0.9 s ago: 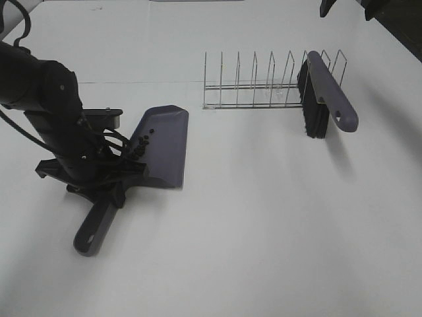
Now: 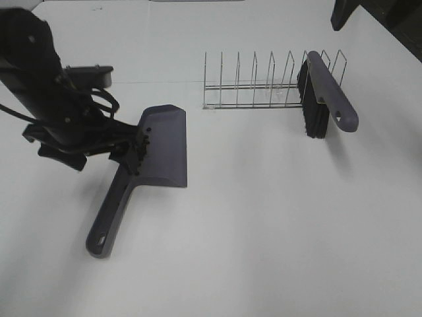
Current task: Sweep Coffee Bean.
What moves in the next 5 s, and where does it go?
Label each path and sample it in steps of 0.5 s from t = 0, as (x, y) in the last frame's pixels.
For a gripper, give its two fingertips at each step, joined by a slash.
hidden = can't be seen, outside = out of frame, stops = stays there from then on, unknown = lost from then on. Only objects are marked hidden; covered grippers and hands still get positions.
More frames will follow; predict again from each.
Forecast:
left gripper: (80, 170)/(134, 173) (5, 108)/(72, 113) outside outside outside outside outside outside outside outside outside
right gripper: (336, 30)/(390, 28) (419, 106)/(421, 106) outside outside outside outside outside outside outside outside outside

